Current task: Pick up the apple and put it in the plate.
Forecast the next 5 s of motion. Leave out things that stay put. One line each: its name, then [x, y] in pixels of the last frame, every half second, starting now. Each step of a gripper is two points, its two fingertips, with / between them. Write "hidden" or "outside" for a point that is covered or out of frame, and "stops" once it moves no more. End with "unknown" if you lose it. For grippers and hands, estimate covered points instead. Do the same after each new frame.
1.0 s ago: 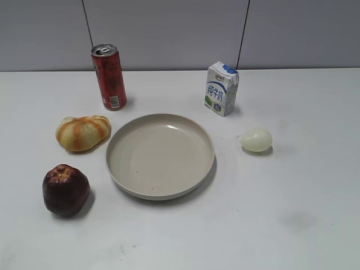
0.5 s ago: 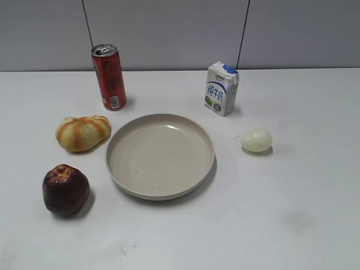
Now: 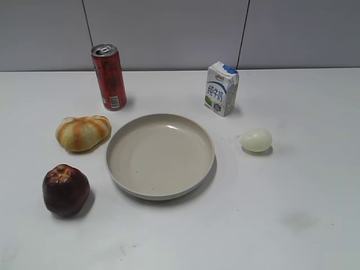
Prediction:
dark red apple: [66, 191] [66, 191] [66, 191] [66, 191] [66, 191] [66, 191] [66, 191] [66, 191] [71, 188] [108, 119] [138, 140]
robot's left gripper: outside outside outside outside outside outside outside/[7, 158] [47, 163]/[78, 181] [57, 183]/[82, 198] [90, 105]/[119, 114] [134, 135]/[161, 144]

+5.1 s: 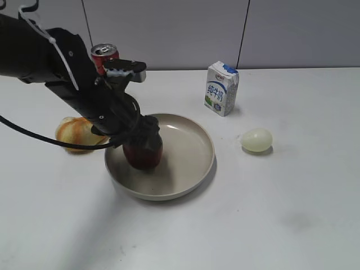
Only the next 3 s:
robot's left gripper: [134, 140]/[161, 149] [132, 125]/[162, 136] outside/[34, 53] outside outside outside unknown

